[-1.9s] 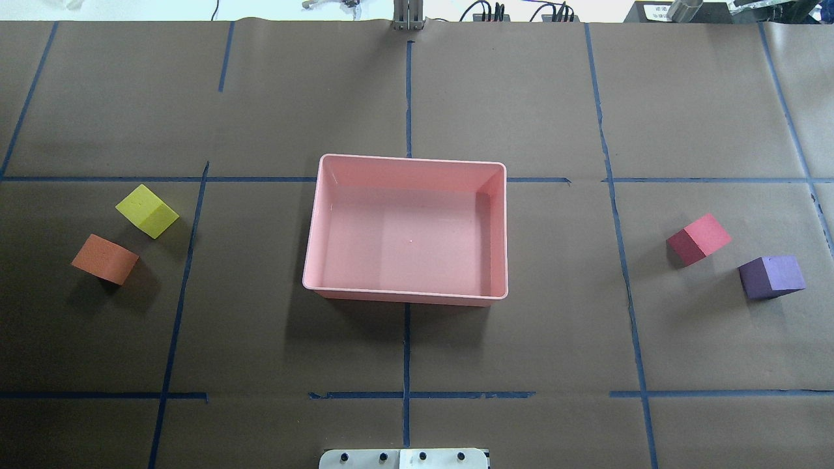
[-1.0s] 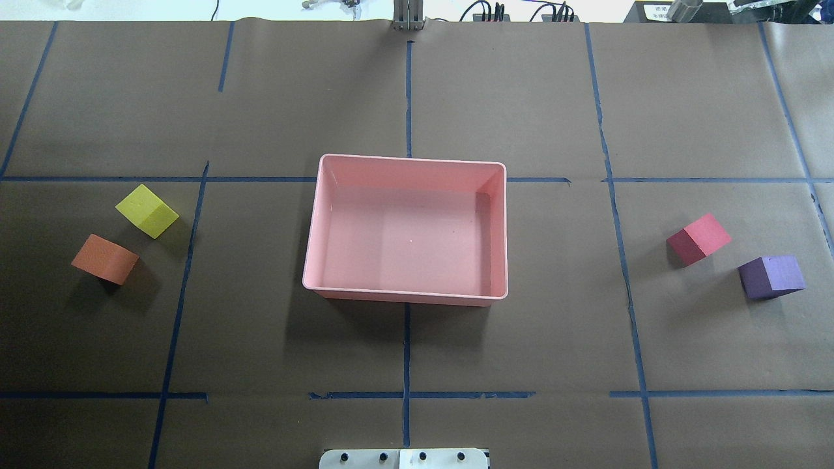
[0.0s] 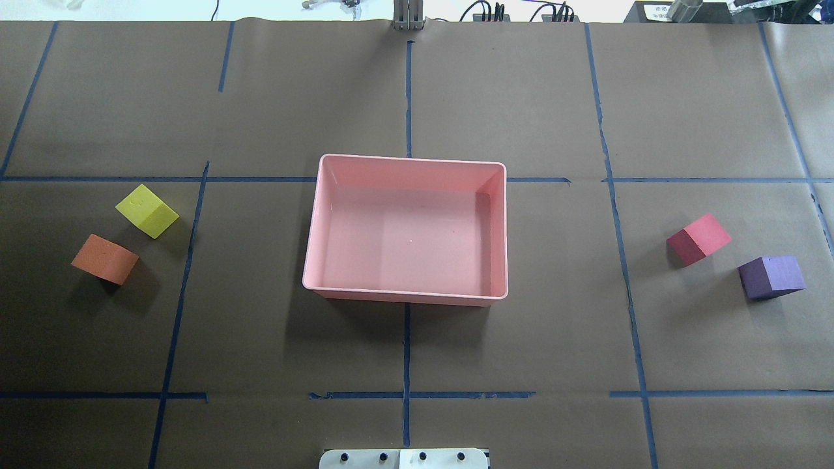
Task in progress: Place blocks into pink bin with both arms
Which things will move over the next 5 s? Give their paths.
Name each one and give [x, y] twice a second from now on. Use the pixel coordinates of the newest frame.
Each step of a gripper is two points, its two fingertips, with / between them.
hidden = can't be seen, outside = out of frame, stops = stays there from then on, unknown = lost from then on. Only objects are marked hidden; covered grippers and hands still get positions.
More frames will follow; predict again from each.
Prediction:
purple block: [771, 278] [771, 278] [771, 278] [771, 278] [771, 278] [774, 278] [732, 250] [685, 220] [560, 219] [474, 240] [439, 245]
robot's left gripper: outside outside outside outside outside outside outside outside/[31, 236] [40, 229]/[84, 247] [68, 243]/[109, 263] [81, 249]/[119, 270]
robot's right gripper: outside outside [818, 280]/outside [772, 280]/[823, 278] [752, 284]/[802, 281] [758, 282]/[799, 279] [741, 263]/[773, 259] [680, 225]/[712, 223] [542, 220]/[575, 225] [454, 239]/[486, 245] [435, 249]/[484, 257]

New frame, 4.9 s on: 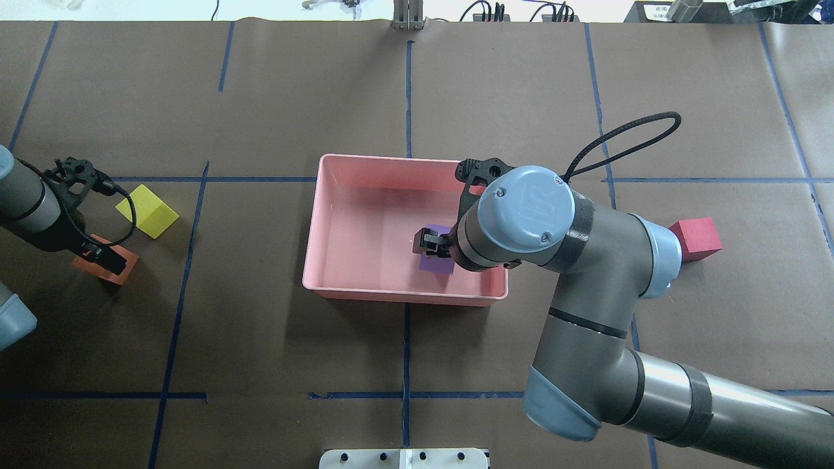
purple block: [439, 249] [439, 216] stops
red block: [692, 240] [692, 240] [692, 240] [692, 240] [692, 240] [692, 240] [692, 240] [681, 234] [623, 220] [495, 227] [456, 250]
orange block: [104, 259] [112, 255] [199, 221] [281, 217] [349, 222] [375, 240] [387, 245] stops
robot's left gripper: [79, 248]/[119, 269] [103, 251]/[129, 263] [186, 222]/[212, 226] [273, 203]/[302, 200] [336, 224]/[366, 221] [349, 242]/[381, 240] [338, 235]/[389, 232] [285, 226]/[336, 225] [181, 232]/[229, 247] [130, 220]/[176, 239] [125, 199]/[170, 220]
robot's right gripper: [436, 251]/[481, 259] [523, 227]/[577, 235] [662, 224]/[716, 217] [699, 231]/[750, 218] [692, 226]/[740, 215] [675, 229]/[722, 222] [672, 239]/[718, 232] [668, 243]/[706, 237] [609, 214]/[641, 214] [471, 224]/[507, 233] [432, 249]/[466, 257]

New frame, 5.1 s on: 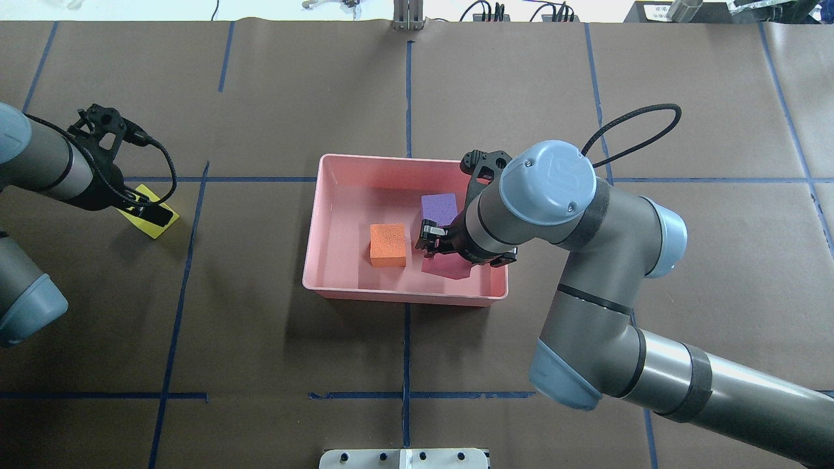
yellow block: [147, 211] [147, 211] [147, 211] [147, 211] [151, 214] [198, 204] [282, 202] [335, 246] [338, 252] [340, 259] [343, 264]
robot's left gripper: [125, 195]/[168, 218] [124, 188]/[161, 215] [129, 190]/[164, 217] [128, 193]/[164, 218] [136, 201]/[161, 218] [185, 203]/[207, 212] [277, 199]/[304, 198] [324, 246]/[353, 245] [326, 249]/[355, 248] [319, 241]/[368, 240] [297, 231]/[348, 230]
robot's right gripper: [429, 251]/[466, 260] [431, 241]/[483, 253] [469, 228]/[522, 242] [484, 230]/[537, 244] [526, 231]/[580, 244] [636, 223]/[691, 227] [690, 230]/[744, 229] [691, 230]/[745, 229] [691, 231]/[745, 229] [691, 231]/[745, 229] [702, 226]/[756, 224]

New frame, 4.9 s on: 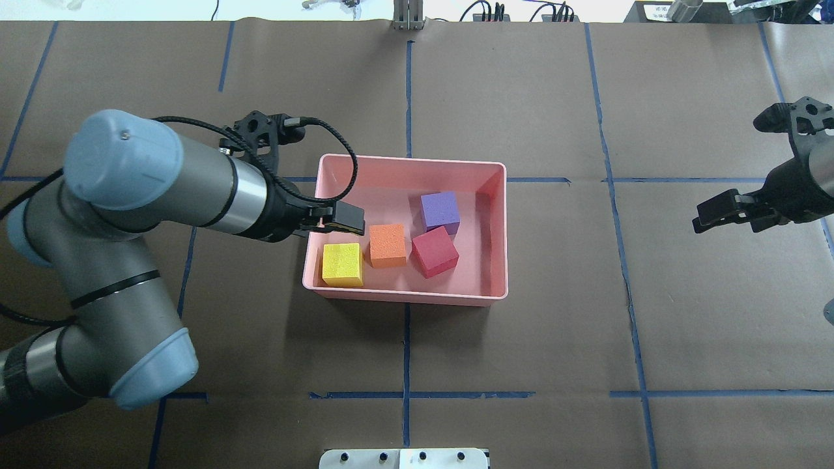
robot's left gripper: [305, 231]/[356, 230] [175, 226]/[224, 231] outside/[26, 231] outside outside outside outside stops
robot's right gripper: [699, 227]/[753, 226] [771, 221]/[826, 214] outside outside outside outside outside outside outside outside outside

